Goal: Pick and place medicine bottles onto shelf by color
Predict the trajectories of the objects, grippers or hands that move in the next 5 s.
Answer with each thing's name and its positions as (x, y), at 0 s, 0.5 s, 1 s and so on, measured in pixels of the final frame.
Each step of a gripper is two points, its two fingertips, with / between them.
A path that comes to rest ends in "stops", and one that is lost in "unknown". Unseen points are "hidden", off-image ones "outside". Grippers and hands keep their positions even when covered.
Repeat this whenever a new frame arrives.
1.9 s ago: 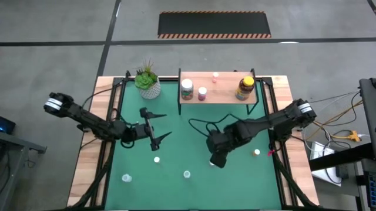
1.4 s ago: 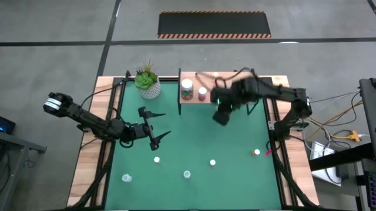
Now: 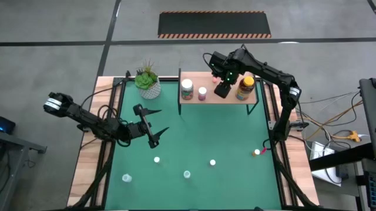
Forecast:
robot's right gripper: (224, 89)/(227, 83) (223, 83)/(225, 81) (224, 85)/(224, 85) (223, 81)/(223, 81) (219, 95)/(219, 95) (216, 147)/(216, 146) (213, 164)/(213, 163) (214, 168)/(213, 157) (211, 167)/(210, 158) stops

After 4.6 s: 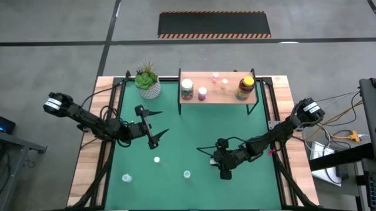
robot's right gripper: (211, 165)/(210, 159) (211, 164)/(210, 160) (208, 165)/(208, 160) (206, 142)/(207, 137) (214, 94)/(216, 91) (219, 89)/(222, 85) (218, 90)/(221, 87) (218, 91)/(222, 86) (219, 86)/(220, 84) (219, 87)/(219, 87) (221, 89)/(221, 89)

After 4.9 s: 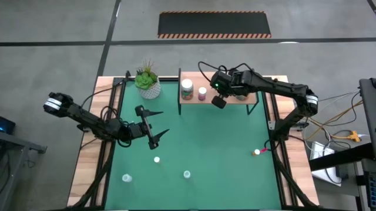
robot's left gripper: (163, 113)/(169, 129) (163, 113)/(169, 129) (163, 113)/(169, 129) (163, 112)/(169, 128) (161, 109)/(169, 125) (161, 110)/(169, 126) (160, 109)/(168, 125) (152, 102)/(163, 116) (150, 100)/(161, 115) stops
robot's right gripper: (221, 89)/(221, 89) (222, 89)/(222, 89) (221, 89)/(221, 89) (208, 100)/(208, 100) (198, 124)/(198, 124) (198, 124)/(198, 124) (198, 124)/(198, 124) (197, 102)/(197, 102) (213, 70)/(213, 70) (215, 71)/(215, 71) (215, 74)/(215, 74)

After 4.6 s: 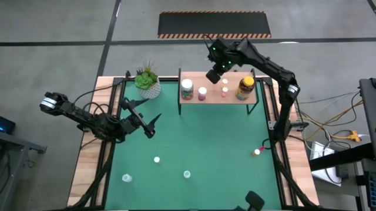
robot's left gripper: (149, 99)/(160, 113) (149, 99)/(160, 113) (149, 99)/(160, 113) (149, 99)/(160, 112) (149, 99)/(160, 112) (149, 99)/(161, 113) (149, 99)/(160, 113) (149, 99)/(161, 113) (149, 99)/(160, 113) (151, 101)/(162, 114) (170, 114)/(176, 127)
robot's right gripper: (215, 71)/(215, 71) (215, 75)/(215, 75) (219, 73)/(219, 73) (220, 74)/(220, 74) (220, 71)/(220, 71) (224, 69)/(227, 67) (220, 74)/(228, 70) (220, 76)/(226, 73) (221, 75)/(223, 74) (217, 69)/(219, 68) (209, 101)/(210, 99)

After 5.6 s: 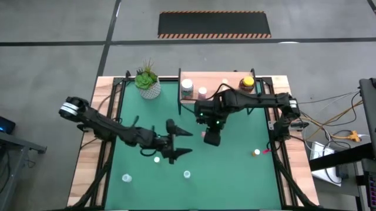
small bottle of pink pills: (206, 134) (203, 139) (202, 140) (202, 140) (202, 140) (197, 140) (192, 137) stops
robot's left gripper: (193, 135)/(192, 149) (199, 134)/(200, 148) (201, 137)/(201, 149) (201, 137)/(201, 145) (201, 140)/(201, 143) (196, 138)/(196, 142) (187, 135)/(188, 138) (187, 135)/(188, 139) (187, 136)/(188, 140) stops
robot's right gripper: (210, 137)/(210, 134) (206, 143)/(206, 141) (205, 143)/(205, 141) (204, 143)/(205, 141) (204, 144)/(205, 140) (205, 138)/(204, 130) (201, 141)/(200, 131) (200, 146)/(200, 136) (195, 142)/(196, 133) (194, 140)/(194, 135) (194, 141)/(195, 135)

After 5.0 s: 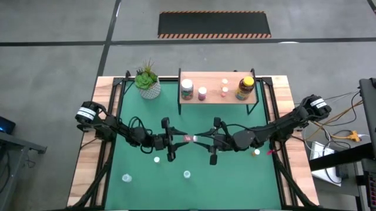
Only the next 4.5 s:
small bottle of pink pills: (191, 138) (199, 118) hidden hidden hidden hidden hidden hidden hidden hidden
robot's left gripper: (187, 135)/(188, 142) (178, 127)/(180, 135) (167, 118)/(171, 126) (167, 114)/(172, 122) stops
robot's right gripper: (194, 141)/(195, 135) (201, 126)/(202, 121) (213, 69)/(216, 66) (218, 67)/(221, 64) (220, 69)/(223, 67) (221, 72)/(224, 70) (220, 71)/(225, 68) (224, 74)/(228, 71) (225, 79)/(225, 79) (224, 81)/(224, 81)

